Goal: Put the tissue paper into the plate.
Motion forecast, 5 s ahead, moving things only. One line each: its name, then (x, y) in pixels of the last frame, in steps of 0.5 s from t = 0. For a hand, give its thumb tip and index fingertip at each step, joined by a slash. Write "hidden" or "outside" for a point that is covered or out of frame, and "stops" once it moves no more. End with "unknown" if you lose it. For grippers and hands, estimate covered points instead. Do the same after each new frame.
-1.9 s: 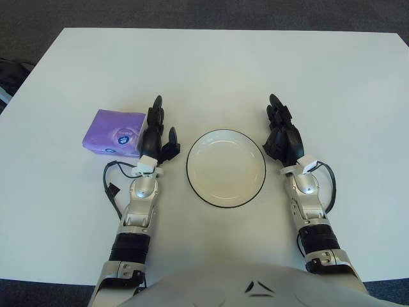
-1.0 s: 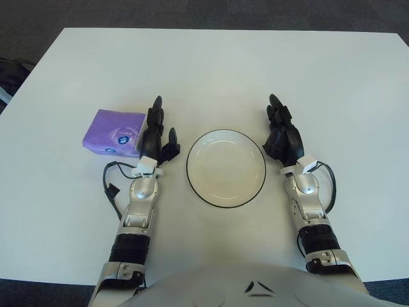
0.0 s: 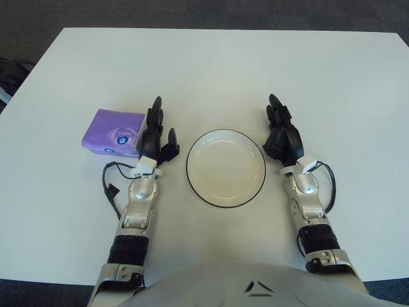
purple tissue pack: (118, 133) (98, 134) stops
left robot hand: (172, 129)/(158, 97) (153, 120)/(138, 90) (148, 110)/(131, 70) (146, 105)/(129, 60) (144, 105)/(127, 57) (132, 107)/(119, 55) (112, 111)/(107, 57) (95, 115)/(99, 60) (98, 134)/(114, 87) (98, 144)/(117, 97) (95, 149)/(117, 102)
right robot hand: (272, 125)/(272, 95) (271, 124)/(272, 95) (270, 123)/(270, 93) (268, 122)/(269, 92) (267, 120)/(268, 91) (265, 118)/(266, 89) (263, 117)/(263, 88) (262, 115)/(261, 86) stops

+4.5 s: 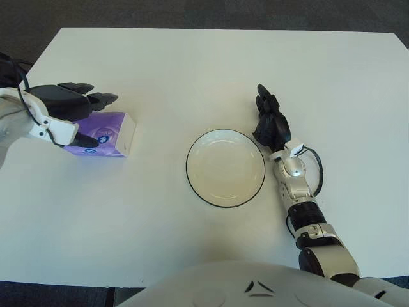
purple tissue pack: (98, 134) (98, 134) (98, 134) (98, 134) (99, 133) (100, 128) (102, 126) (102, 125) (104, 124) (107, 123) (115, 121)
left robot hand: (98, 144)/(117, 97) (95, 149)/(117, 102) (92, 154)/(116, 106) (90, 159)/(117, 110) (95, 158)/(119, 111) (103, 151)/(122, 106) (107, 149)/(124, 103) (109, 147)/(123, 105) (110, 146)/(122, 106) (111, 144)/(122, 105) (116, 143)/(129, 105)
right robot hand: (261, 114)/(259, 85) (261, 114)/(259, 85) (261, 114)/(259, 85) (261, 114)/(259, 85) (261, 114)/(258, 86) (261, 114)/(258, 86) (261, 114)/(258, 86) (261, 114)/(258, 87) (262, 115)/(255, 90) (263, 116)/(254, 93) (263, 116)/(255, 95)

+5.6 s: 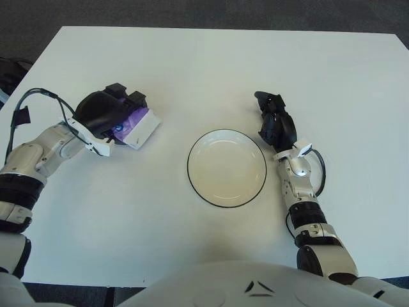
purple tissue pack: (128, 120) (139, 120) (150, 125) (162, 127) (172, 129) (179, 131) (186, 132) (197, 134) (213, 140) (222, 141) (223, 141)
left robot hand: (125, 143)/(144, 107) (131, 143)/(156, 107) (140, 146)/(170, 112) (147, 147)/(182, 116) (154, 149)/(193, 120) (159, 150)/(202, 122) (164, 151)/(211, 124) (173, 152)/(222, 124) (189, 158)/(238, 129) (199, 158)/(246, 131) (201, 160)/(246, 132)
right robot hand: (263, 115)/(256, 93) (265, 114)/(260, 89) (269, 113)/(269, 85) (271, 113)/(275, 84) (273, 112)/(279, 82) (271, 111)/(278, 81) (270, 109)/(277, 80) (268, 108)/(274, 79) (264, 107)/(270, 78) stops

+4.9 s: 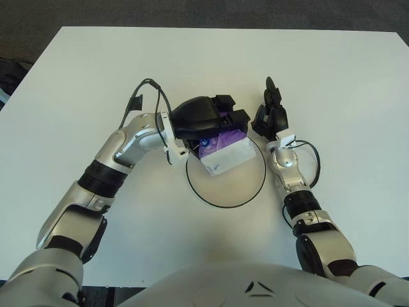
purple tissue pack: (223, 141) (224, 144) (224, 144) (225, 145) (225, 146) (223, 149) (222, 151) (221, 149) (218, 144) (216, 148) (216, 150)
left robot hand: (201, 159)/(245, 131) (203, 161)/(246, 134) (203, 160)/(246, 134) (203, 162)/(248, 134) (204, 163)/(250, 134) (207, 173)/(255, 128) (208, 176)/(256, 125) (207, 173)/(253, 123) (203, 169)/(248, 115) (196, 158)/(236, 99) (192, 157)/(231, 94)

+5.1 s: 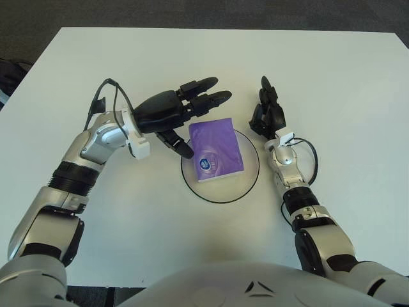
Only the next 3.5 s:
left robot hand: (192, 157)/(231, 94) (185, 161)/(228, 101) (183, 152)/(220, 89) (169, 107)/(180, 56) (159, 111)/(160, 71) (157, 112)/(154, 77) (158, 113)/(152, 80) (158, 113)/(150, 84)

